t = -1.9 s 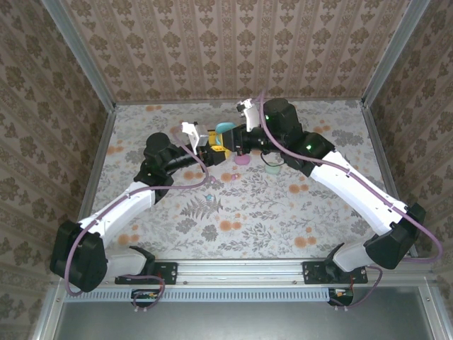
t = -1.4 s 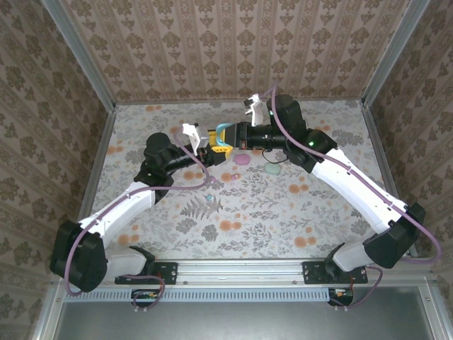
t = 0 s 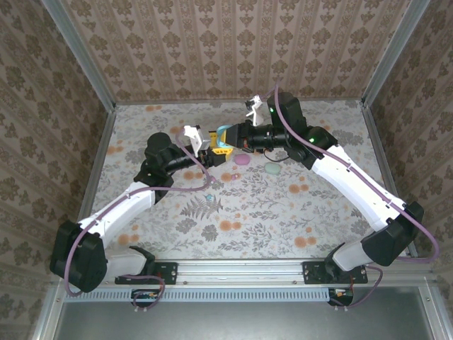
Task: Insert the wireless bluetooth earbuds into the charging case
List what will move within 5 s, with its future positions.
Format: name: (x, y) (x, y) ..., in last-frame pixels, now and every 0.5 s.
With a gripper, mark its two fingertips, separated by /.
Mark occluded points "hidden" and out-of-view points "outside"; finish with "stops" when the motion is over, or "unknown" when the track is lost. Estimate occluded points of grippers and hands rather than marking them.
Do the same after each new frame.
blue charging case: (226, 137) (226, 137) (200, 127) (174, 116) (163, 120) (166, 123) (168, 123) (168, 123) (172, 123) (179, 122) (184, 121)
blue earbud: (222, 142) (222, 142) (197, 132) (173, 122) (163, 126) (165, 128) (167, 129) (167, 129) (170, 128) (176, 127) (181, 126)
robot's left gripper: (228, 139)/(232, 148) (229, 140)/(232, 149) (225, 135)/(230, 143) (177, 120)/(185, 125) (165, 124)/(175, 129) (167, 126)/(176, 131) (169, 127)/(178, 132) (170, 126)/(179, 131) (173, 127)/(181, 132) (182, 127)/(190, 132) (185, 125)/(193, 131)
robot's right gripper: (221, 140)/(224, 141) (222, 136)/(228, 138) (230, 134)/(237, 136) (234, 162)/(242, 163) (199, 188)/(207, 186) (203, 197)/(211, 194) (207, 201)/(214, 198) (209, 200)/(214, 197) (230, 203)/(236, 201) (260, 209)/(268, 211) (248, 210)/(258, 212)

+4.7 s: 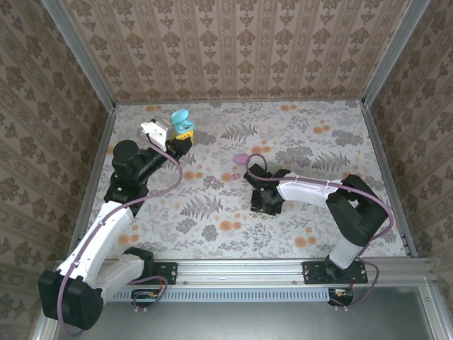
blue charging case: (182, 121) (185, 121) (185, 120) (185, 120) (185, 120) (191, 123) (206, 130) (222, 137) (228, 142) stops
blue earbud: (179, 127) (182, 126) (182, 126) (182, 126) (182, 126) (188, 129) (202, 136) (217, 142) (222, 147) stops
blue earbud: hidden (248, 210) (248, 210) (248, 210) (248, 210) (248, 210) hidden hidden (233, 147) stops
robot's left gripper: (183, 125)/(191, 131) (186, 125)/(194, 130) (186, 124)/(194, 130) (186, 124)/(194, 130) (186, 124)/(194, 130) (186, 124)/(194, 130) (189, 125)/(196, 131) (222, 140)/(226, 149) (229, 146)/(232, 155) stops
robot's right gripper: (256, 209)/(266, 211) (241, 206)/(250, 206) (244, 208)/(253, 208) (244, 207)/(251, 208) (244, 207)/(251, 207) (245, 208)/(251, 208) (247, 201)/(251, 201) (245, 148)/(248, 148) (234, 144)/(237, 145) stops

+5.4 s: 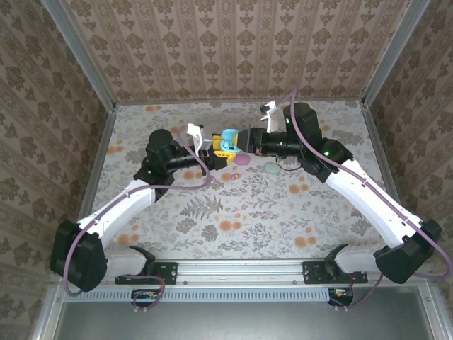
blue charging case: (230, 140) (231, 139) (247, 146) (250, 145) (250, 141) (261, 143) (284, 154) (288, 174) (287, 185) (282, 183) (282, 183)
blue earbud: (225, 145) (226, 144) (241, 149) hidden hidden hidden hidden hidden hidden hidden hidden
blue earbud: (235, 145) (236, 144) (251, 150) hidden hidden hidden hidden hidden hidden hidden hidden
robot's left gripper: (233, 144)/(235, 153) (233, 142)/(236, 152) (251, 149)/(252, 159) (253, 144)/(255, 153) (255, 140)/(256, 150) (254, 134)/(258, 154) (242, 128)/(252, 147) (221, 118)/(236, 134) (213, 120)/(229, 135) (209, 120)/(226, 135) (192, 120)/(210, 131)
robot's right gripper: (234, 140)/(240, 141) (247, 136)/(255, 138) (253, 128)/(262, 133) (257, 146)/(265, 152) (251, 139)/(253, 145) (257, 140)/(258, 144) (292, 158)/(295, 162) (299, 179)/(302, 184) (284, 181)/(287, 186) (282, 179)/(290, 188) (253, 158)/(266, 155)

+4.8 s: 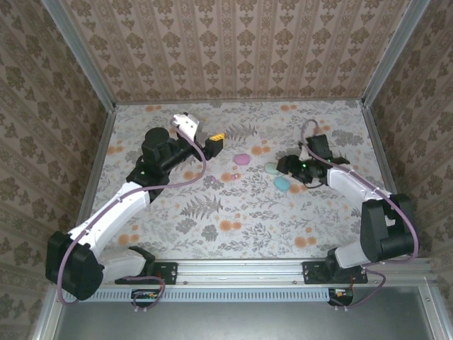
pink charging case: (242, 159) (242, 159) (241, 160) (241, 161) (240, 163) (240, 164) (241, 163) (242, 160) (236, 188) (236, 195) (236, 201)
robot's left gripper: (205, 120)/(223, 134) (175, 125)/(195, 133) (168, 126)/(188, 133) (167, 126)/(187, 133) (167, 126)/(187, 133) (168, 126)/(188, 133) (174, 128)/(192, 136) (216, 141)/(223, 162) (182, 132)/(200, 142) stops
robot's right gripper: (278, 168)/(290, 174) (243, 164)/(250, 152) (245, 167)/(247, 154) (245, 169)/(246, 157) (244, 169)/(244, 155) (243, 168)/(242, 160) (242, 164)/(244, 156) (242, 165)/(243, 154) (235, 196)/(242, 190) (237, 210)/(244, 204) (237, 215)/(245, 203)

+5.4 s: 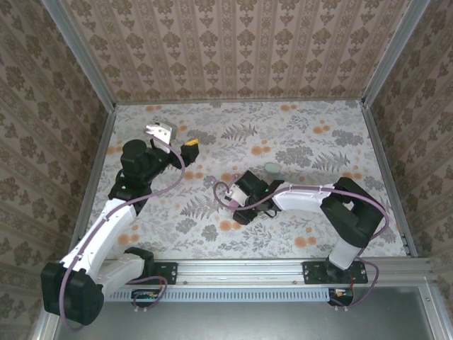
pink charging case: (236, 205) (235, 207) (235, 208) (236, 196) (237, 182) (237, 177) (236, 175) (236, 173) (236, 172) (233, 163) (229, 149)
robot's left gripper: (178, 131)/(197, 140) (178, 131)/(197, 140) (178, 131)/(197, 140) (181, 132)/(199, 141) (212, 144)/(216, 166) (228, 162)/(227, 184) (235, 165)/(233, 185) (235, 169)/(234, 183) (235, 169)/(234, 181) (235, 171)/(234, 180) (229, 152)/(231, 160)
robot's right gripper: (237, 217)/(244, 206) (237, 221)/(243, 209) (237, 220)/(243, 208) (235, 215)/(239, 207) (239, 189)/(241, 180) (239, 187)/(240, 177) (238, 185)/(239, 174) (237, 183)/(238, 173) (237, 183)/(239, 172) (237, 183)/(239, 172) (242, 173)/(251, 156)

